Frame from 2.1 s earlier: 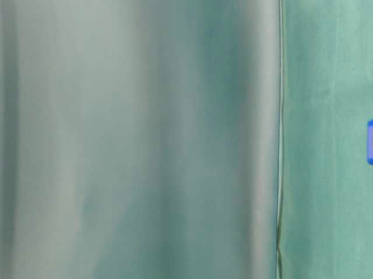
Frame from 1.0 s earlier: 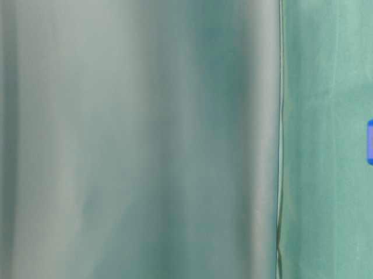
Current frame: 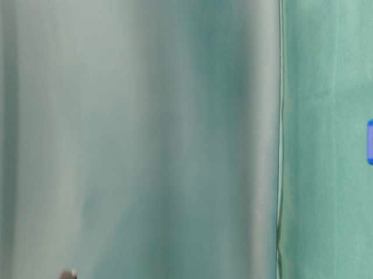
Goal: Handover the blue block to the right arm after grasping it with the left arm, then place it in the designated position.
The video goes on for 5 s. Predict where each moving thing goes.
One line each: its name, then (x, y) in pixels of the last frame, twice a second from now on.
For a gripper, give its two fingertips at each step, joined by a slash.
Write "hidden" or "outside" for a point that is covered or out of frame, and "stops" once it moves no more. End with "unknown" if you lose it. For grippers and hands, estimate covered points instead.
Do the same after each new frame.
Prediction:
left gripper: (48, 278)/(69, 271) (49, 181)/(72, 177) (53, 124)/(76, 128) (113, 120)/(125, 126) (145, 123)/(153, 130) (171, 128)/(175, 135) (180, 128)/(184, 135) (178, 125)/(182, 131) (211, 130)/(211, 135) (302, 137)/(295, 144) outside

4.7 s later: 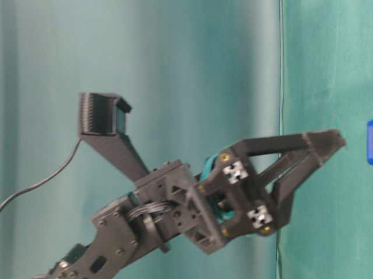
blue block: (371, 142) (371, 142) (371, 142) (371, 142) (359, 140) (300, 129) (240, 117) (156, 114) (82, 119) stops
left gripper: (342, 137)/(332, 146) outside outside outside outside outside outside (173, 107)/(173, 118) (94, 111)/(100, 125) stops

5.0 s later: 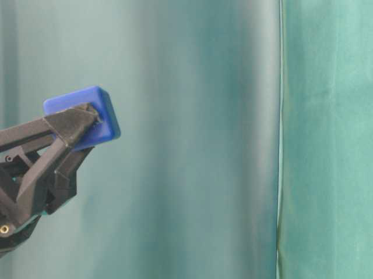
blue block: (82, 119) (73, 133) (64, 148) (30, 192) (27, 201) (26, 208) stops
left gripper: (93, 110)/(100, 125) (83, 125)/(91, 139) (72, 139)/(83, 152) (22, 183)/(46, 193) (20, 193)/(44, 200) (18, 201)/(43, 205) stops

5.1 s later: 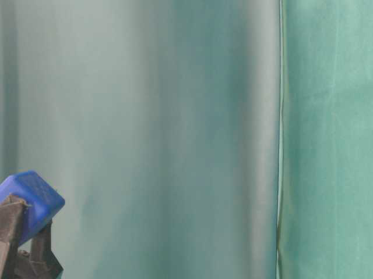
blue block: (27, 208) (27, 208) (28, 208) (26, 207) (25, 206) (26, 206) (27, 206) (27, 207) (31, 191) (29, 151) (30, 140)
left gripper: (19, 200)/(44, 205) (20, 200)/(45, 205) (21, 200)/(46, 206) (18, 202)/(44, 206) (19, 201)/(44, 206) (21, 201)/(45, 206) (22, 204)/(49, 204) (22, 210)/(56, 200) (11, 232)/(50, 213) (17, 243)/(54, 221) (19, 245)/(55, 222)
right gripper: outside (56, 44)/(61, 46) (50, 149)/(55, 148) (47, 214)/(53, 211) (47, 217)/(53, 213) (48, 219)/(54, 214) (48, 218)/(55, 214) (48, 219)/(55, 214) (54, 196)/(59, 192) (51, 153)/(56, 150) (48, 142)/(52, 139)

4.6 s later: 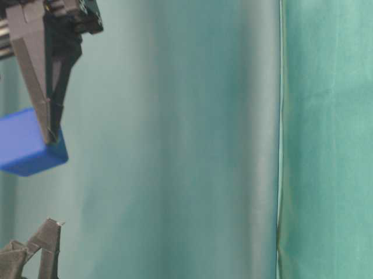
blue block: (29, 142) (30, 140) (31, 138) (35, 133) (36, 126) (38, 125) (39, 125) (39, 125) (47, 123) (105, 108) (177, 72)
right gripper: (50, 144)/(55, 141) (47, 141)/(52, 138) (45, 139)/(49, 135) (31, 137)/(37, 132) (12, 135)/(25, 129) (15, 135)/(27, 128) (16, 135)/(28, 128) (16, 135)/(28, 128) (25, 134)/(36, 128) (90, 121)/(94, 116) (166, 88)/(161, 89)

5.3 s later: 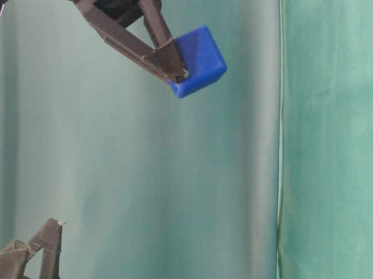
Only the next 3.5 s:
blue block: (192, 62) (217, 65) (292, 88) (329, 119) (365, 150) (371, 163) (370, 169) (370, 169)
right gripper: (182, 78)/(175, 81) (209, 82)/(201, 86) (292, 108)/(278, 112) (332, 139)/(321, 141) (372, 169)/(364, 169) (372, 182)/(372, 181) (372, 189)/(372, 187) (372, 189)/(372, 187)

